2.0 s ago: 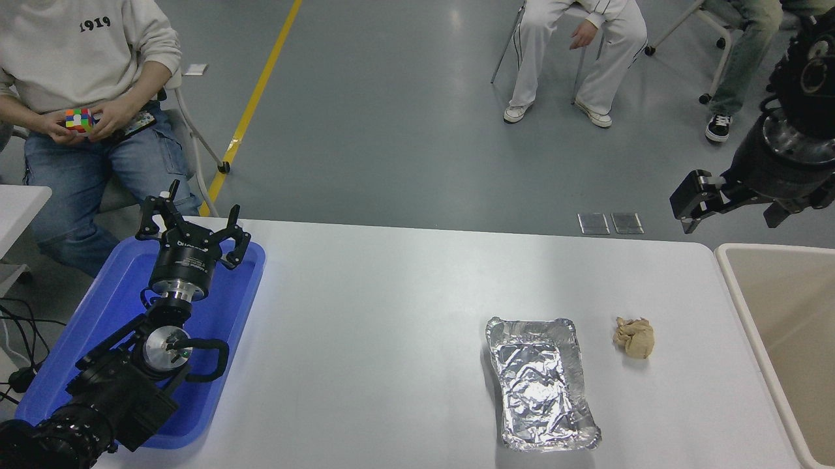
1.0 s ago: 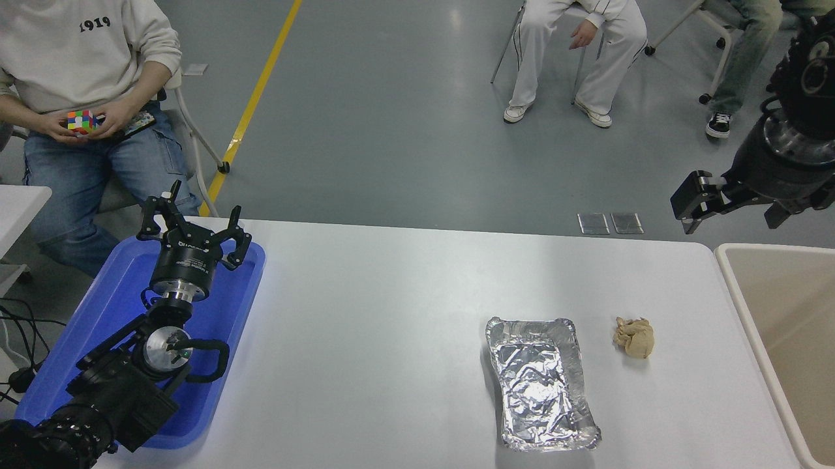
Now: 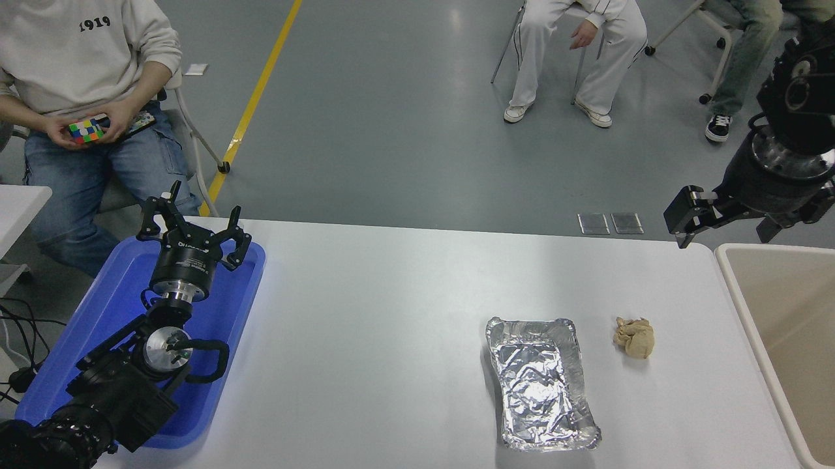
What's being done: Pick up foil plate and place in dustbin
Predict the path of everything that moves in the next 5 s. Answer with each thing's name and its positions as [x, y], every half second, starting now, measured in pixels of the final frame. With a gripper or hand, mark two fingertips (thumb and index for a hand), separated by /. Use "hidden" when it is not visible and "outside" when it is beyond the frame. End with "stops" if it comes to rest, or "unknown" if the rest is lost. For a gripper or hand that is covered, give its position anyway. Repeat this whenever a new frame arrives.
aluminium foil tray: [540, 384] [540, 384] [540, 384] [540, 384] [540, 384] [540, 384] [540, 384] [544, 392] [560, 387] [605, 371] [627, 320]
multicoloured puzzle cube: [86, 130] [86, 128] [89, 125] [85, 125] [82, 124] [83, 124] [80, 115] [87, 118] [85, 120] [85, 124] [80, 119]
left hand: [70, 122]/[81, 142] [72, 120]/[80, 142] [76, 117]/[83, 138] [71, 120]/[82, 138] [67, 118]/[79, 135] [70, 113]/[78, 134] [67, 108]/[73, 127] [74, 111]/[81, 126] [72, 113]/[80, 131] stops
right hand: [94, 115]/[100, 139] [95, 112]/[102, 138] [97, 111]/[100, 137] [95, 110]/[97, 137] [91, 110]/[93, 136] [91, 111]/[95, 139] [90, 106]/[85, 129] [93, 107]/[95, 132] stops
robot's right gripper: [689, 242]/[766, 236] [668, 258]/[741, 253] [629, 309]/[695, 309] [599, 344]/[658, 348] [571, 361]/[619, 363] [559, 384]/[605, 385] [574, 392]/[591, 393] [583, 402]/[583, 402] [600, 399]/[600, 399] [652, 383]/[652, 383] [676, 331]/[676, 331]

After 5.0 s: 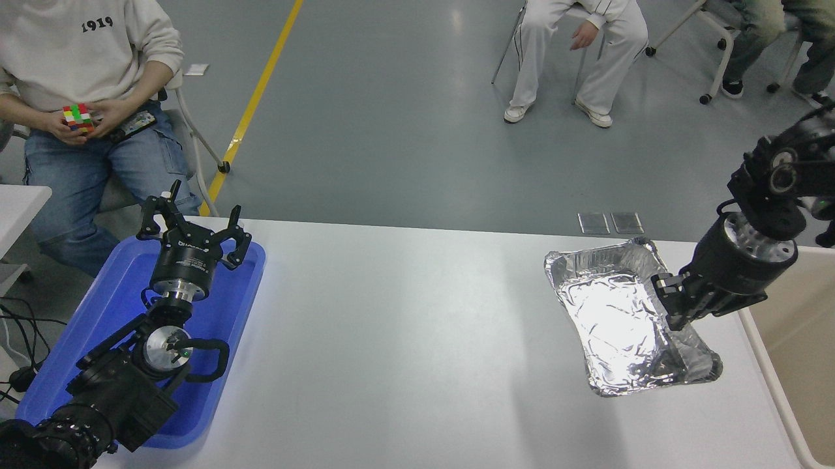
aluminium foil tray: [629, 317] [653, 248] [683, 228] [786, 253] [832, 284] hidden hidden [827, 334] [829, 334] [830, 337] [818, 362]
left hand: [67, 116]/[81, 135] [71, 114]/[79, 133] [71, 113]/[78, 132] [73, 115]/[77, 132] [76, 116]/[80, 132] [67, 108]/[73, 125] [68, 104]/[72, 121] [72, 111]/[78, 127] [70, 112]/[77, 131] stops
robot's right gripper: [677, 327]/[677, 327] [711, 255]/[711, 255] [726, 233]/[726, 233] outside outside outside outside outside outside outside outside

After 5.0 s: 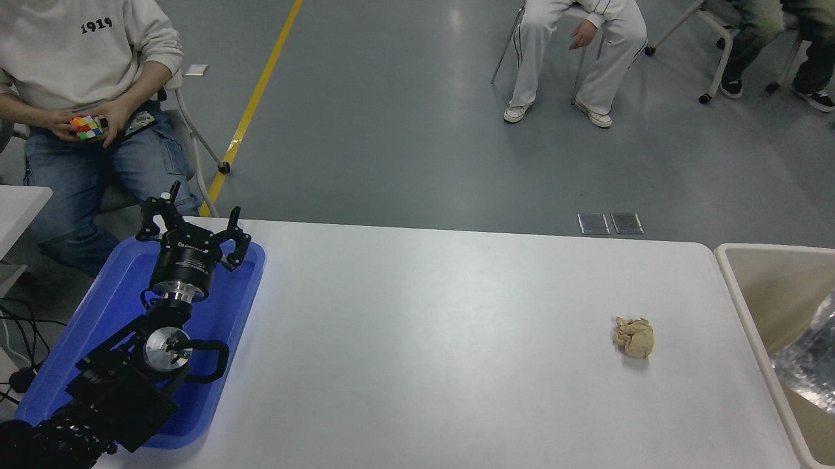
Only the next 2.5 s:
multicoloured puzzle cube: [87, 128] [90, 129] [82, 120] [80, 112] [85, 121] [86, 112]
right hand: [94, 112]/[104, 142] [95, 113]/[106, 145] [95, 108]/[90, 134] [90, 104]/[86, 134] [93, 108]/[93, 139] [98, 102]/[87, 126]
robot's right gripper: outside outside outside [819, 340]/outside [798, 317]/outside [752, 284]/[834, 289]

